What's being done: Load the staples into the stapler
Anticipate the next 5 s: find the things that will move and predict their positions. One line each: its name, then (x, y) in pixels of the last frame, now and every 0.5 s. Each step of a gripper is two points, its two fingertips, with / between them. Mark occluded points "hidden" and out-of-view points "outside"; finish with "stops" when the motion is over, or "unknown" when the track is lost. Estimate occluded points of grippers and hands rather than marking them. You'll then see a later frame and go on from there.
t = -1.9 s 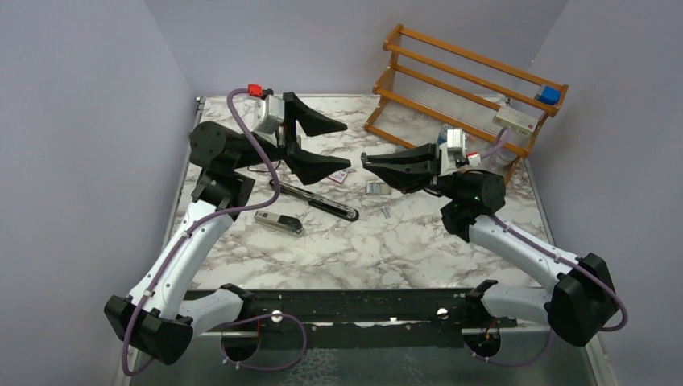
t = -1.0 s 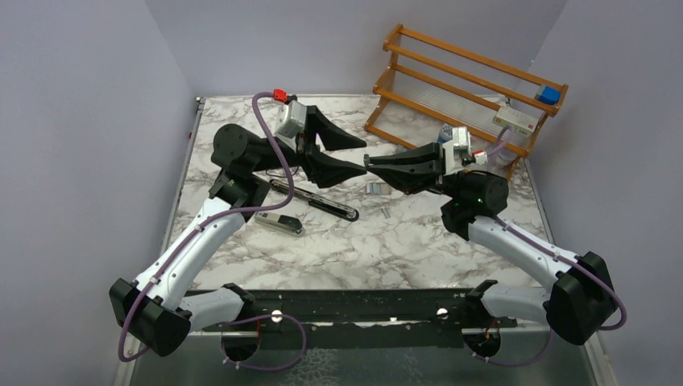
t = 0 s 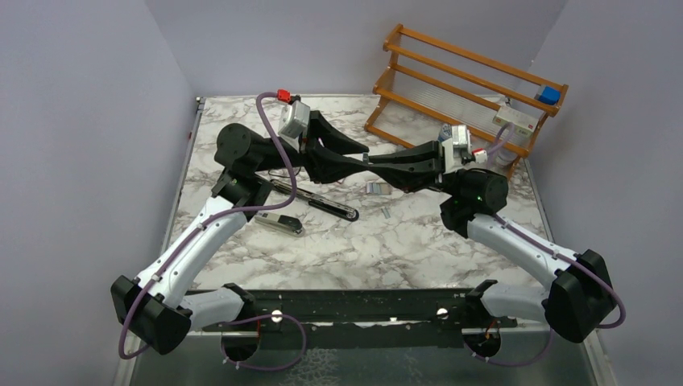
small silver staple strip: (366, 158) (367, 157) (367, 156) (370, 156) hidden hidden hidden hidden hidden hidden (355, 252)
robot's left gripper: (370, 149)/(370, 163) (370, 153)/(370, 158) (370, 153)/(370, 158) (372, 148)/(374, 151) (361, 193)/(363, 196) (364, 240)/(365, 243) (357, 250)/(358, 254) (358, 250)/(359, 257) (364, 222)/(367, 232) (296, 144)/(305, 146) (274, 148)/(284, 148)
robot's right gripper: (367, 163)/(367, 159) (367, 162)/(367, 159) (368, 172)/(369, 146) (403, 119)/(423, 113) (417, 140)/(436, 143) (427, 143)/(447, 146) (429, 139)/(449, 142) (427, 140)/(446, 143) (445, 129)/(468, 131) (409, 144)/(430, 137) (358, 233)/(362, 212)

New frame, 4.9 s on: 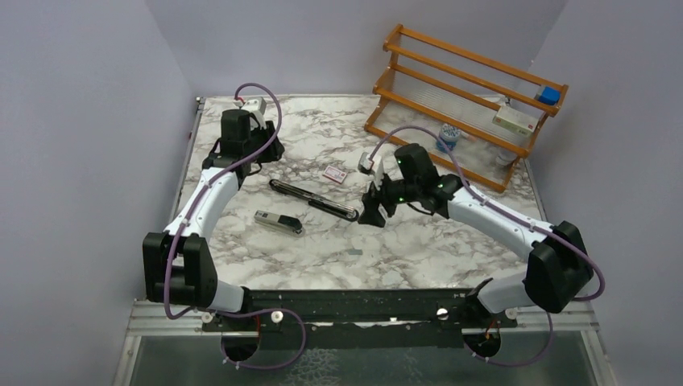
small silver staple strip: (355, 252) (355, 252) hidden hidden hidden hidden (324, 234) stops
robot's right gripper: (358, 220)/(365, 201) (360, 265)/(359, 245) (358, 262)/(358, 245) (357, 256)/(357, 248) (356, 253)/(356, 251) (333, 239)/(334, 236) (327, 239)/(330, 228) stops

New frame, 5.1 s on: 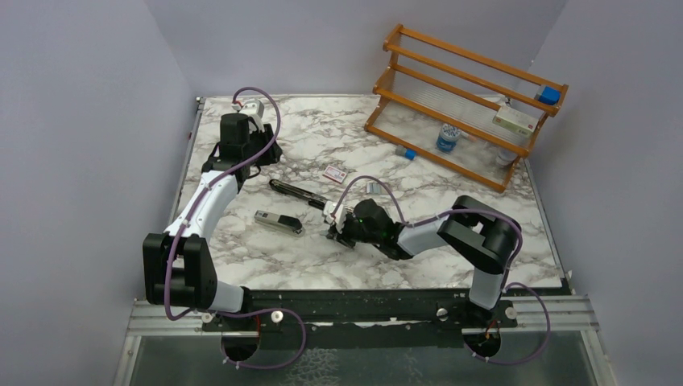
small silver staple strip: (324, 234) (333, 213) (340, 177) hidden (341, 174) hidden (326, 193) stops
robot's left gripper: (271, 151)/(281, 150) (270, 149)/(279, 148) (272, 152)/(281, 150) (272, 163)/(280, 160) (268, 170)/(277, 166) (257, 183)/(272, 177) (264, 184)/(281, 174) stops
robot's right gripper: (328, 234)/(328, 232) (324, 205)/(324, 203) (337, 182)/(338, 180) (343, 182)/(344, 180) (340, 175)/(341, 174) (327, 192)/(328, 190) (328, 192)/(329, 190) (330, 196)/(331, 194) (333, 203)/(334, 202) stops

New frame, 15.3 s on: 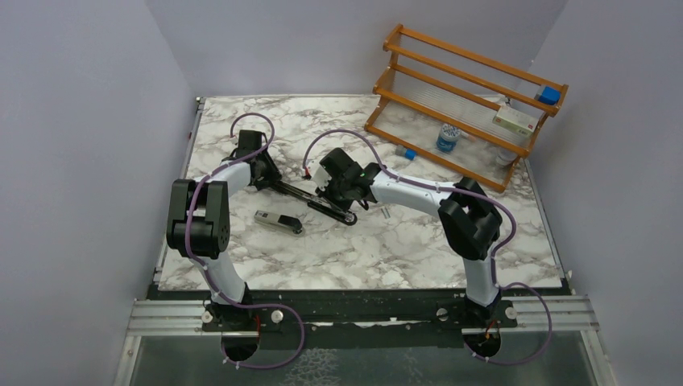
robot's left gripper: (271, 183)/(279, 178) (271, 183)/(279, 177) (271, 183)/(279, 177) (271, 183)/(279, 177) (271, 183)/(279, 177) (271, 182)/(279, 177) (271, 182)/(280, 177) (272, 182)/(280, 177) (271, 180)/(285, 172) (264, 175)/(280, 167) (261, 173)/(277, 166)
robot's right gripper: (333, 208)/(334, 206) (333, 211)/(336, 206) (330, 204)/(336, 196) (334, 205)/(340, 198) (335, 207)/(341, 199) (345, 214)/(351, 207) (348, 213)/(355, 206) (352, 209)/(359, 202) (377, 206)/(390, 200) (380, 215)/(391, 210) (382, 214)/(389, 211)

